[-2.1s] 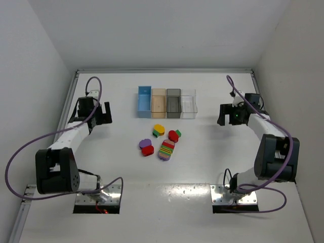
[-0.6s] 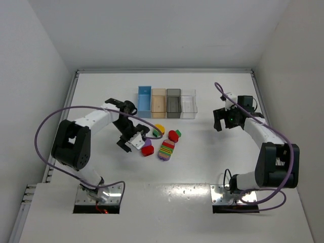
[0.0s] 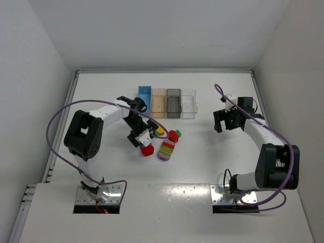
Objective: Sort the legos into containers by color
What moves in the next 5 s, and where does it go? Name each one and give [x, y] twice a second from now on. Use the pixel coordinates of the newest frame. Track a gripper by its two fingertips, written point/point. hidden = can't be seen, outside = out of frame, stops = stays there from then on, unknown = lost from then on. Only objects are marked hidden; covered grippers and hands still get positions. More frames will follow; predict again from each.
red half-round lego: [147, 149] [147, 149] [149, 148] [153, 147] [153, 147] [153, 147] [154, 147] [157, 141] [158, 129] [159, 124] [160, 122]
red half-round lego: [148, 152] [149, 151] [152, 150] [155, 149] [156, 149] [156, 149] [157, 149] [159, 143] [159, 132] [161, 126] [163, 123]
robot's left gripper: [154, 134]/[141, 145] [150, 138]/[137, 148] [153, 140]/[140, 151] [154, 136]/[144, 148] [153, 138]/[143, 150] [152, 140]/[144, 151] [153, 140]/[146, 151] [153, 140]/[149, 150] [150, 125]/[152, 138] [150, 121]/[155, 134] [153, 119]/[157, 132]
robot's right gripper: [215, 128]/[230, 123] [218, 129]/[233, 124] [218, 130]/[234, 125] [218, 130]/[234, 125] [218, 130]/[234, 126] [219, 130]/[235, 126] [218, 131]/[234, 127] [213, 128]/[228, 124] [182, 113]/[190, 111] [167, 120]/[171, 120] [163, 124]/[166, 123]

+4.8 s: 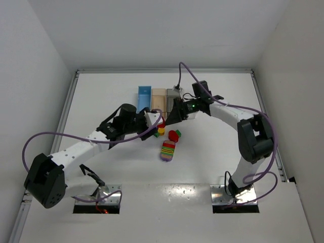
red half-round lego: [159, 122] [161, 122] [163, 121] [172, 115] [190, 106] [195, 106] [189, 105] [177, 102] [175, 103] [175, 104] [174, 113]
red half-round lego: [163, 124] [164, 123] [167, 122] [176, 115] [194, 106] [199, 106] [194, 105] [181, 103] [179, 103] [179, 104] [192, 96]
robot's left gripper: [151, 119]/[156, 132] [153, 120]/[157, 132] [154, 119]/[159, 132] [149, 127]/[154, 139] [153, 99]/[162, 107] [151, 98]/[160, 105] [154, 91]/[164, 99] [170, 101]/[173, 106] [173, 101]/[174, 105] [174, 102]/[175, 104] [172, 110]/[173, 111]
robot's right gripper: [164, 124]/[168, 123] [163, 124]/[164, 123] [166, 123]/[167, 122] [177, 117]/[178, 116] [194, 108]/[196, 107] [199, 108]/[201, 107] [193, 108]/[196, 108] [180, 105]/[181, 104] [179, 106]/[180, 105] [178, 106]/[178, 106] [192, 99]/[193, 99]

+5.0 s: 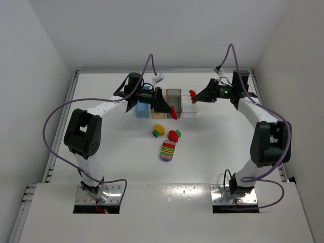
red half-round lego: [174, 113] [174, 107] [174, 102] [173, 106] stops
red half-round lego: [193, 96] [196, 97] [198, 98] [198, 98] [191, 97] [182, 96] [175, 100] stops
robot's left gripper: [172, 110]/[173, 111] [171, 93]/[175, 96] [170, 98]/[175, 100] [169, 101]/[173, 104] [166, 88]/[177, 93] [125, 75]/[140, 76] [124, 87]/[137, 89] [144, 118]/[152, 125] [147, 133]/[157, 140] [153, 129]/[163, 135] [154, 130]/[159, 133]
robot's right gripper: [192, 99]/[193, 99] [198, 98]/[200, 98] [198, 100]/[200, 99] [198, 100]/[201, 99] [192, 97]/[194, 96] [174, 94]/[178, 94] [171, 96]/[179, 95] [173, 94]/[183, 91] [191, 92]/[202, 90] [197, 91]/[208, 89] [199, 90]/[210, 89]

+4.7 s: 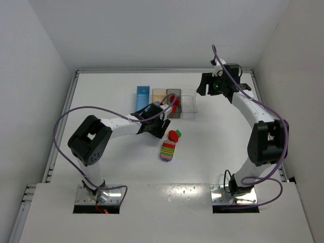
yellow rounded lego: hidden hidden hidden [163, 112] [163, 113] [168, 110] [187, 98] [190, 101] [188, 100] [189, 100] hidden
small green lego: hidden hidden hidden hidden hidden hidden [154, 123] hidden hidden [145, 104] hidden
robot's left gripper: [154, 129]/[163, 134] [155, 130]/[159, 133] [155, 116]/[160, 120] [156, 114]/[161, 119] [157, 115]/[161, 119] [157, 116]/[161, 120] [150, 119]/[154, 123] [143, 97]/[148, 99] [140, 98]/[145, 100] [138, 96]/[150, 100] [138, 102]/[148, 108]
robot's right gripper: [198, 90]/[209, 89] [198, 91]/[209, 90] [182, 100]/[188, 101] [169, 104]/[172, 107] [162, 110]/[164, 111] [163, 112]/[165, 113] [186, 97]/[189, 97] [191, 100]/[196, 99] [189, 100]/[199, 98] [186, 102]/[196, 99] [185, 135]/[186, 124]

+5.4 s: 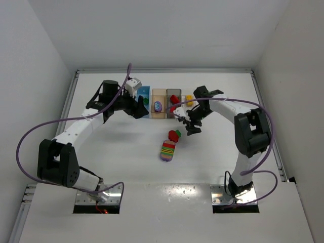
red oval lego: [173, 136] [173, 136] [173, 137] [173, 137] [173, 137] [173, 138] [172, 129] [169, 117] [166, 117] [165, 118] [135, 103]
robot's left gripper: [139, 105]/[148, 112] [137, 105]/[146, 111] [137, 106]/[146, 112] [138, 107]/[147, 113] [136, 107]/[145, 113] [137, 107]/[146, 112] [144, 109]/[151, 113] [158, 111]/[163, 115] [162, 114]/[166, 118] [163, 115]/[166, 117] [127, 94]/[131, 95]
robot's right gripper: [187, 135]/[183, 125] [184, 139]/[179, 130] [183, 139]/[177, 129] [179, 137]/[173, 127] [178, 138]/[174, 132] [178, 139]/[175, 135] [178, 127]/[177, 121] [175, 120]/[175, 115] [171, 121]/[171, 115] [170, 120]/[170, 114] [170, 113]/[171, 107]

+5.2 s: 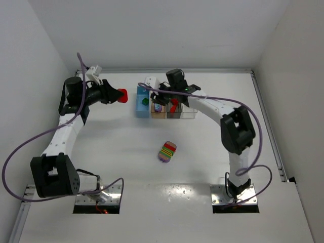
small green lego: [145, 101] hidden [143, 109] stops
red oval lego: [122, 96] [117, 100] [132, 104] [161, 97] [171, 97] stops
multicolored striped lego stack: [167, 152] [167, 152] [167, 152] [167, 152] [167, 152] [167, 152] [167, 152] [167, 152] [167, 152] [168, 146] [169, 132]
robot's left gripper: [119, 92]/[123, 93] [112, 98]/[116, 98] [129, 101]/[133, 102] [163, 90]/[167, 92] [171, 93]/[177, 95] [168, 84]/[176, 86] [114, 80]/[122, 78] [104, 91]/[113, 90] [105, 95]/[114, 93] [111, 100]/[120, 100] [138, 120]/[144, 121]
robot's right gripper: [154, 101]/[155, 96] [144, 103]/[147, 96] [149, 102]/[155, 89] [203, 99]/[216, 89] [208, 110]/[221, 100] [194, 131]/[196, 115] [180, 147]/[169, 132] [179, 154]/[164, 144] [179, 157]/[164, 148] [175, 153]/[166, 145] [173, 132]/[168, 120]

